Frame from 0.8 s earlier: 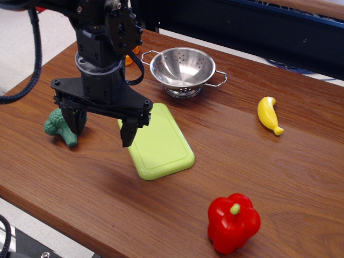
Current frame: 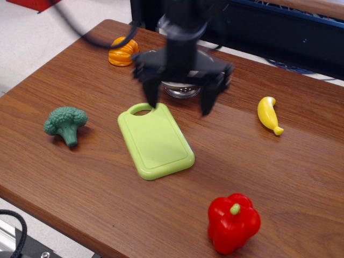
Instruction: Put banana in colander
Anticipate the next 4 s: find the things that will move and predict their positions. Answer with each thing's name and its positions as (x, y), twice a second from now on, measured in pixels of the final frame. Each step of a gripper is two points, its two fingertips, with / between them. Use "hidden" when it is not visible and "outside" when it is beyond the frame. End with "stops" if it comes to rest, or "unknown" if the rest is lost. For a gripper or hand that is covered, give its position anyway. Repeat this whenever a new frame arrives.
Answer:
yellow toy banana: (269, 115) (269, 115) (269, 115) (271, 116) (271, 118) (233, 91) (175, 59) (159, 61) (165, 71)
black robot gripper: (153, 108)/(205, 115) (190, 106)/(237, 109) (227, 105)/(268, 103) (250, 114)/(284, 111) (258, 126)/(284, 123) (219, 99)/(241, 96) (162, 69)/(183, 64) (142, 69)/(167, 64) (140, 74)/(174, 68)

